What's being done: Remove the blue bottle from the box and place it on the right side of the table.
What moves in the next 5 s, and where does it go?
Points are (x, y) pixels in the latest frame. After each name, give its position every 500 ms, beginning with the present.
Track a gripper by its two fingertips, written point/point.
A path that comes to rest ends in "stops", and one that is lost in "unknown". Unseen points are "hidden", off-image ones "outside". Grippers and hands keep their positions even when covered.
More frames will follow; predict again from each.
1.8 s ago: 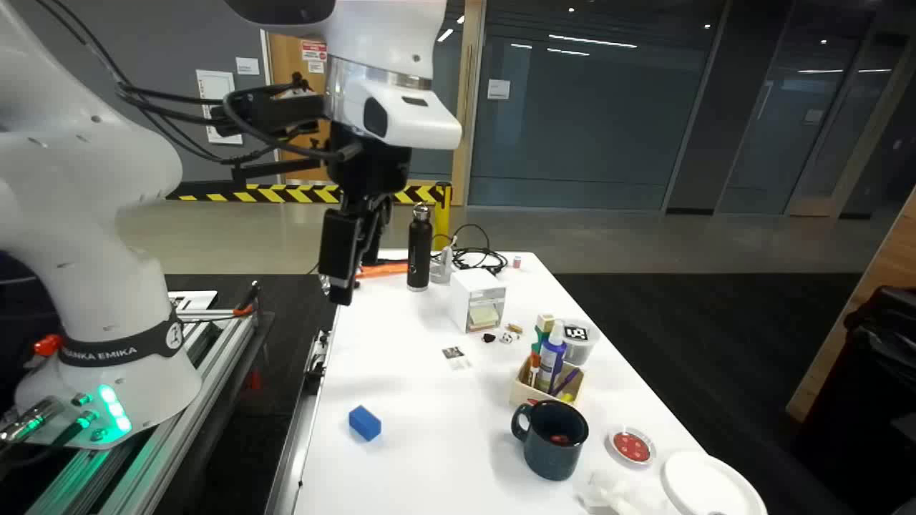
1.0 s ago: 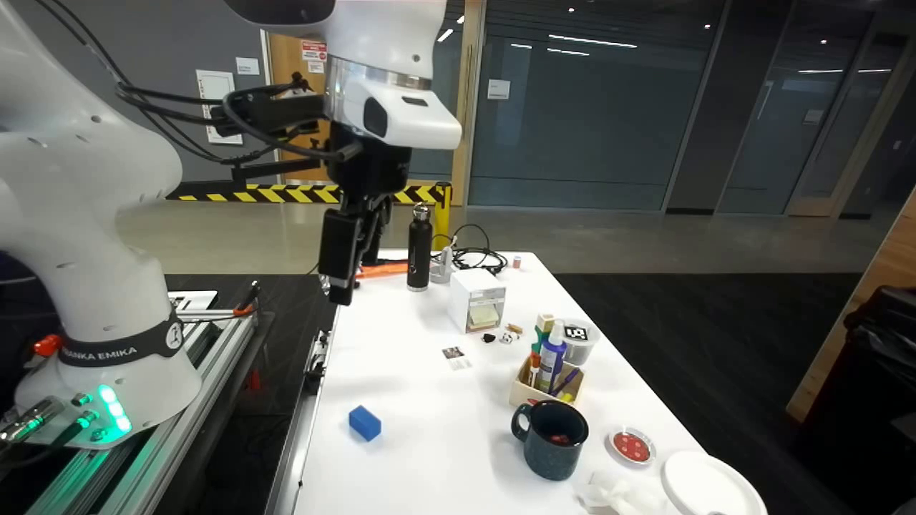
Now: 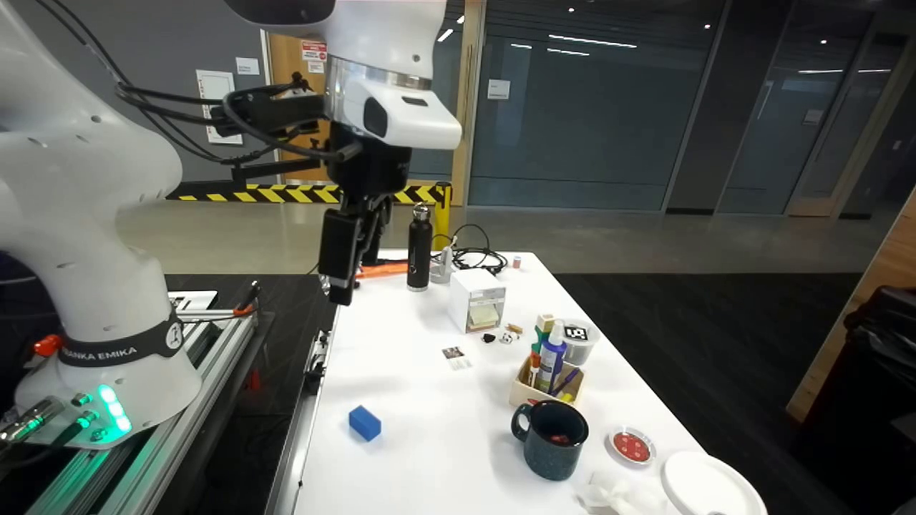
gripper: (340, 303)/(367, 266) (340, 303)/(367, 266) (340, 303)/(367, 266) (340, 303)/(367, 266) (340, 303)/(367, 266) (380, 292)/(395, 257) (450, 266)/(428, 239) (486, 259)/(433, 238) (499, 251)/(431, 237) (543, 223)/(469, 223) (620, 179)/(545, 196)

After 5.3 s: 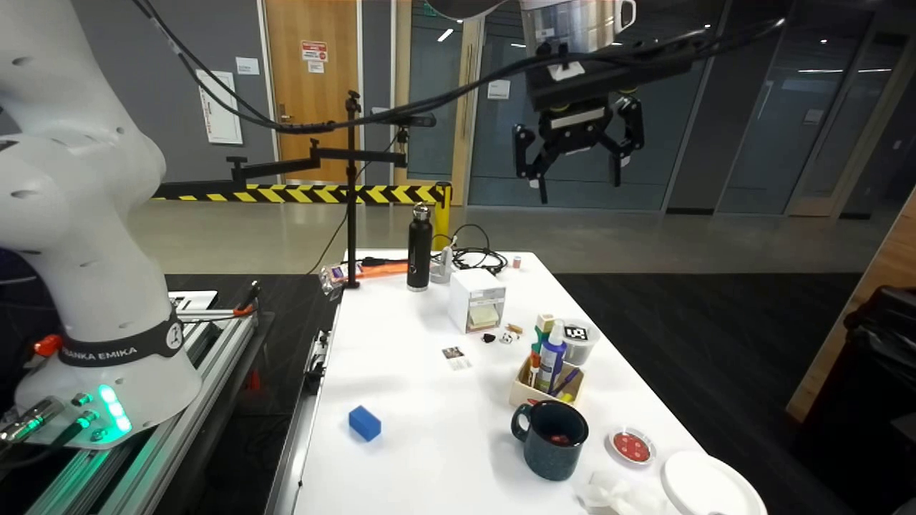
gripper: (614, 186)/(547, 202) (588, 198)/(530, 207) (614, 207)/(560, 218) (630, 229)/(583, 242) (621, 255)/(581, 266) (618, 268)/(580, 278) (616, 273)/(578, 283) (590, 305)/(557, 313) (596, 324)/(565, 332) (611, 339)/(579, 347) (612, 342)/(580, 352)

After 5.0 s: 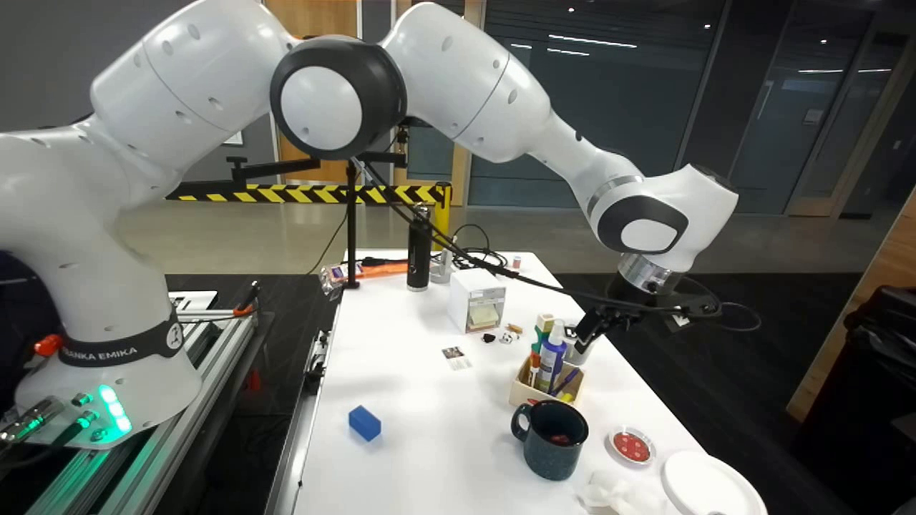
gripper: (612, 342)/(580, 352) (612, 344)/(580, 355) (604, 339)/(573, 349) (588, 347)/(556, 356) (574, 342)/(543, 350) (570, 341)/(540, 349) (571, 342)/(540, 350) (569, 343)/(538, 350) (568, 346)/(538, 354) stops

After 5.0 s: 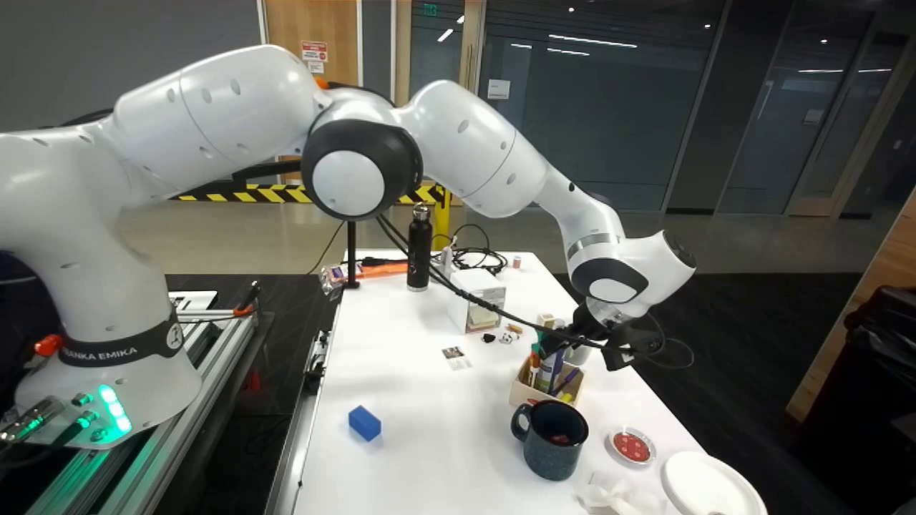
blue spray bottle: (551, 359) (552, 359) (553, 359) (554, 360) (556, 361) (560, 363) (565, 361) (572, 357) (580, 353) (592, 348) (609, 342)
purple pen: (563, 385) (563, 385) (563, 385) (564, 386) (568, 389) (571, 391) (574, 393) (576, 395) stops
gripper: (571, 350)/(542, 358) (568, 351)/(540, 359) (561, 352)/(544, 357) (561, 352)/(544, 357) (566, 357)/(548, 362) (567, 358)/(549, 362) (573, 357)/(555, 361) (584, 352)/(565, 356) (591, 344)/(571, 347) (602, 334)/(581, 336) (623, 321)/(599, 322)

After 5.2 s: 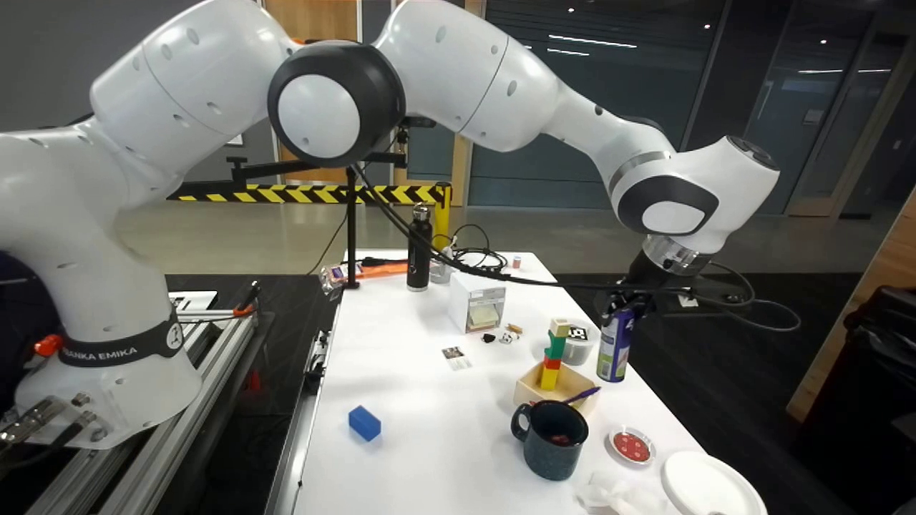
blue spray bottle: (615, 339) (631, 351) (632, 365) (629, 380) (624, 399) (619, 417) (601, 432) (582, 443) (563, 451) (557, 457) (560, 460)
gripper: (629, 326)/(604, 326) (647, 339)/(620, 338) (653, 364)/(624, 360) (649, 368)/(619, 362) (645, 392)/(613, 382) (644, 412)/(611, 399) (630, 427)/(598, 411) (612, 447)/(581, 427) (593, 458)/(563, 436) (586, 464)/(555, 442) (586, 469)/(556, 447)

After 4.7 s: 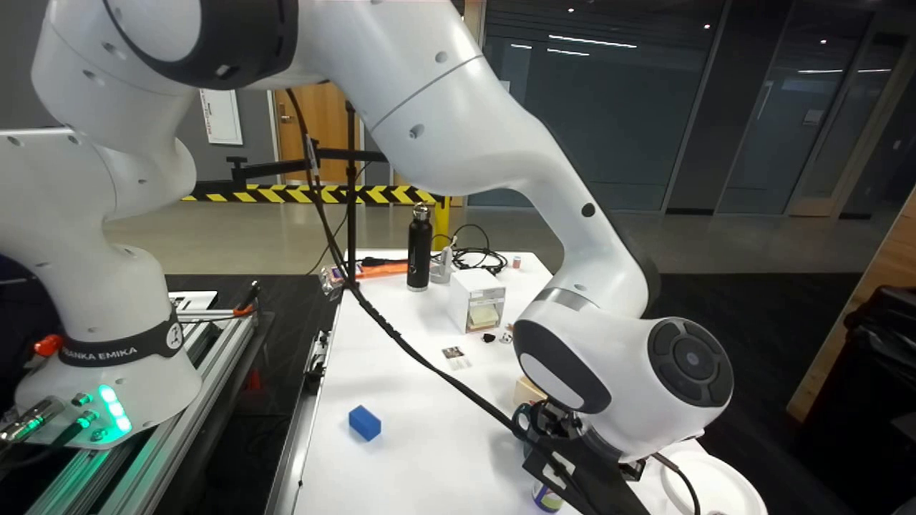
gripper: (585, 466)/(555, 445) (586, 467)/(556, 445) (607, 467)/(555, 430) (651, 386)/(590, 362) (636, 305)/(581, 292) (630, 291)/(579, 274) (635, 296)/(588, 272) (640, 320)/(598, 287) (636, 375)/(588, 335) (613, 356)/(564, 320) (609, 306)/(561, 277)

